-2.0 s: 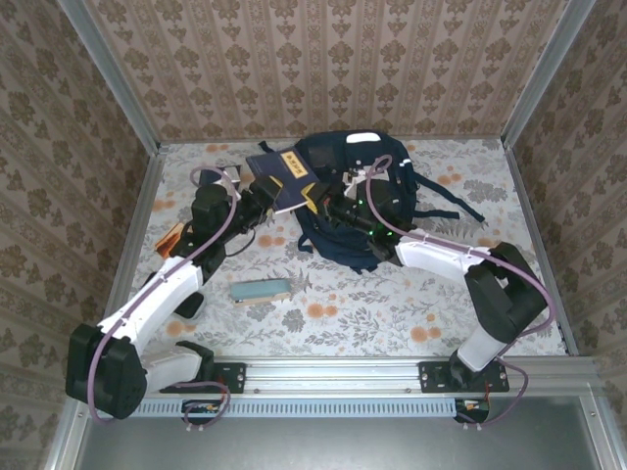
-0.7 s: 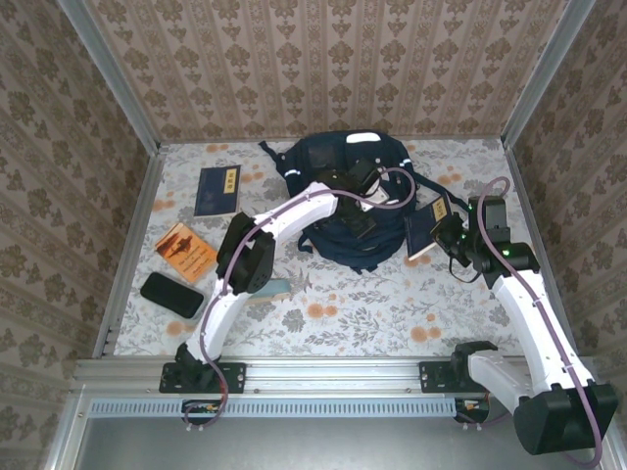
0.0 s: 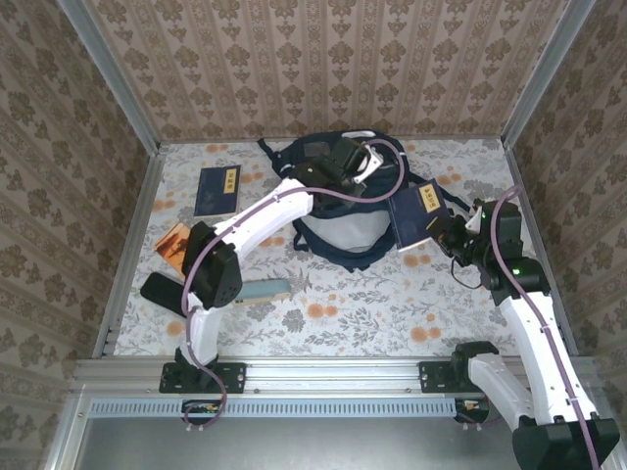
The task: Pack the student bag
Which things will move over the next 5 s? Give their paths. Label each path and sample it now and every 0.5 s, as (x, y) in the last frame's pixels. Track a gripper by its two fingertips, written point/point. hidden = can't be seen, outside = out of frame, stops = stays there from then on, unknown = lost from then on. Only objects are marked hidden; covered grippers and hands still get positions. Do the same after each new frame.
navy backpack: (345, 197) (339, 192) (341, 195) (344, 198) (347, 201) (346, 204) (350, 210) (355, 216) (353, 209) (346, 201) (346, 201)
blue book with yellow label: (419, 214) (421, 217) (385, 215) (357, 209) (351, 195) hidden hidden hidden hidden hidden hidden
robot's left gripper: (353, 181)/(354, 183) (350, 167)/(350, 167) (353, 167)/(353, 168) (353, 154)/(354, 155) (354, 160)/(354, 160) (350, 164)/(350, 164) (348, 164)/(348, 164) (359, 186)/(362, 187) (362, 192)/(363, 193) (280, 171)/(306, 171) (223, 197)/(251, 187)
robot's right gripper: (429, 227)/(430, 229) (431, 232)/(432, 234) (407, 230)/(407, 232) (368, 212)/(369, 213) (356, 195)/(357, 197) (350, 192)/(357, 207) (372, 212)/(375, 222) (406, 225)/(411, 236) (394, 218)/(397, 225) (419, 232)/(441, 251) (399, 221)/(428, 238)

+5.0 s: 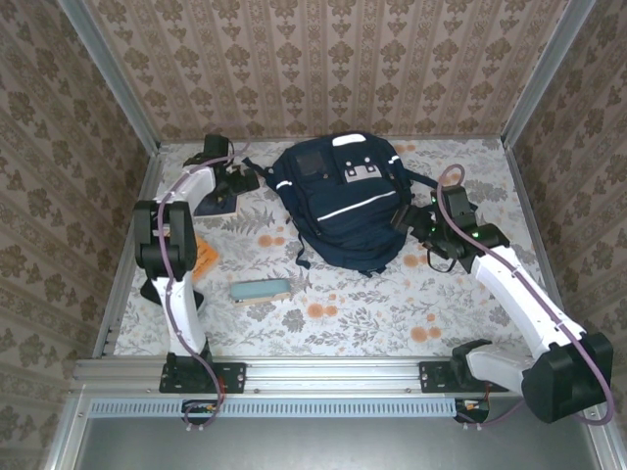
blue book with yellow label: (218, 191) (241, 218) (261, 240) (261, 240) (261, 240) (262, 237) (266, 231) (268, 217) (265, 192) (265, 171) (273, 169)
robot's left gripper: (223, 196)/(251, 187) (238, 212)/(262, 200) (272, 250)/(296, 238) (229, 247)/(247, 234) (234, 261)/(250, 249) (242, 259)/(251, 252) (252, 240)/(258, 232) (260, 242)/(262, 238) (249, 217)/(250, 216) (267, 186)/(268, 184) (277, 182)/(277, 180)
robot's right gripper: (400, 221)/(429, 238) (385, 222)/(413, 237) (351, 229)/(376, 237) (276, 244)/(293, 244) (277, 243)/(291, 242) (278, 250)/(288, 250) (286, 245)/(294, 245) (282, 245)/(290, 246) (285, 222)/(308, 230) (288, 190)/(298, 211) (291, 180)/(294, 193)

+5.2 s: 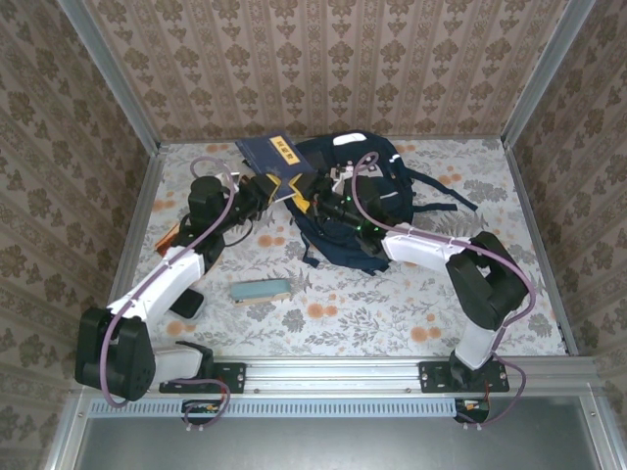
blue book with yellow label: (276, 168) (290, 180) (366, 182) (433, 199) (431, 211) (432, 211) (437, 214) (428, 216) (391, 210) (361, 206) hidden
robot's left gripper: (277, 183)/(278, 181) (274, 203)/(282, 188) (302, 210)/(325, 205) (347, 208)/(371, 221) (352, 213)/(370, 226) (357, 218)/(361, 222) (348, 188)/(349, 189) (349, 171)/(349, 172) stops
robot's right gripper: (291, 182)/(293, 193) (300, 192)/(301, 194) (372, 195)/(374, 197) (436, 210)/(438, 212) (434, 222)/(436, 224) (434, 223)/(437, 225) (442, 226)/(445, 228) (425, 232)/(427, 234) (377, 216)/(379, 218) (360, 210)/(361, 212) (344, 191)/(346, 195)

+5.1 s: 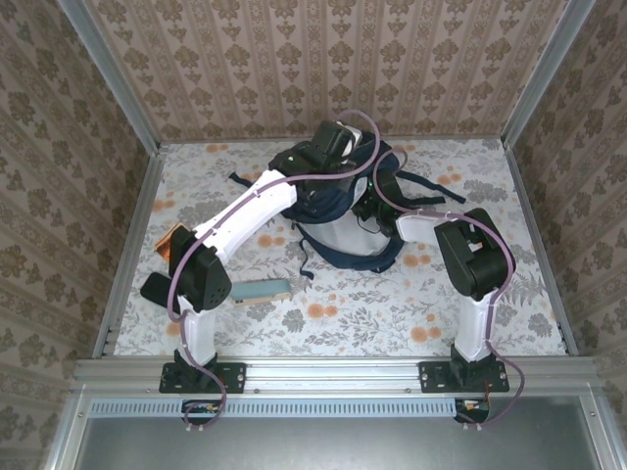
orange book: (186, 252) (186, 252) (186, 252) (186, 252) (186, 252) (206, 252) (226, 252) (246, 253) (246, 253) (245, 252) (252, 244)
robot's left gripper: (345, 169)/(345, 169) (338, 165)/(339, 165) (323, 171)/(340, 175) (219, 216)/(251, 205) (193, 251)/(221, 232) (217, 251)/(245, 234) (252, 251)/(279, 240) (220, 267)/(240, 251) (225, 271)/(242, 255) (233, 271)/(248, 254) (236, 256)/(249, 240)
robot's right gripper: (341, 187)/(346, 196) (349, 201)/(355, 213) (383, 217)/(389, 229) (395, 224)/(418, 243) (368, 228)/(394, 243) (367, 228)/(392, 242) (345, 234)/(371, 244) (268, 243)/(292, 240) (265, 253)/(278, 251) stops

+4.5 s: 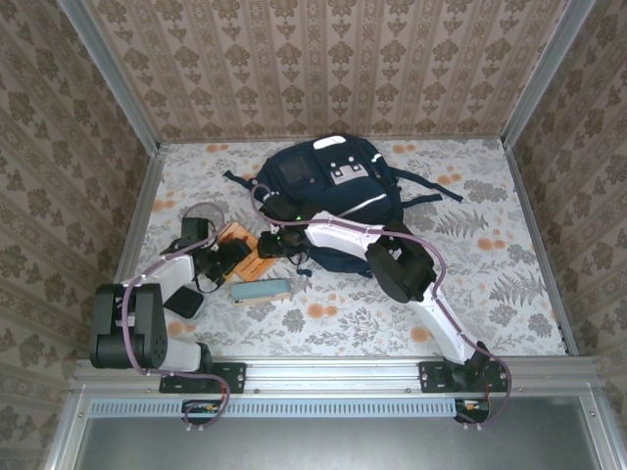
orange book: (245, 252) (252, 244) (258, 236) (260, 234) (256, 221) (255, 199) (271, 172) (282, 163) (284, 166) (339, 185) (386, 206)
robot's left gripper: (233, 271)/(248, 254) (236, 256)/(249, 240) (241, 244)/(250, 230) (253, 248)/(260, 236) (252, 246)/(255, 242) (251, 213)/(254, 210) (273, 183)/(274, 179) (282, 176)/(283, 171) (283, 178)/(283, 172) (282, 217)/(299, 199) (321, 218)/(354, 225)
robot's right gripper: (263, 255)/(274, 254) (267, 251)/(276, 253) (270, 251)/(279, 252) (272, 250)/(279, 252) (273, 249)/(284, 251) (284, 209)/(304, 223) (295, 184)/(301, 207) (297, 169)/(298, 186) (298, 175)/(299, 181) (347, 192)/(350, 197) (410, 224)/(415, 228)

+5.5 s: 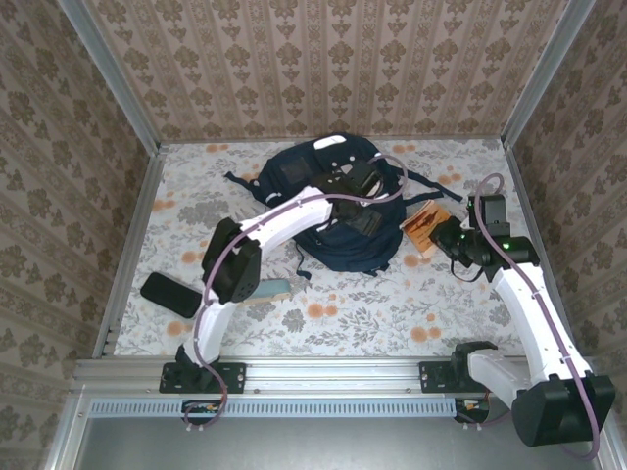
orange book: (428, 227) (438, 228) (431, 229) (402, 224) (372, 219) (355, 203) (342, 189) (339, 190) hidden hidden hidden
robot's left gripper: (346, 211)/(369, 224) (347, 216)/(365, 231) (354, 219)/(356, 220) (346, 177)/(346, 178) (347, 173)/(347, 173) (339, 164)/(339, 164) (336, 165)/(337, 165) (333, 165)/(333, 165) (286, 173)/(312, 173) (230, 242)/(256, 231) (255, 218)/(269, 205)
robot's right gripper: (434, 235)/(439, 240) (443, 237)/(448, 241) (438, 239)/(443, 243) (420, 236)/(424, 240) (379, 228)/(382, 232) (354, 209)/(357, 213) (336, 191)/(342, 203) (352, 206)/(359, 221) (393, 233)/(404, 248) (347, 239)/(375, 247) (325, 237)/(352, 239)

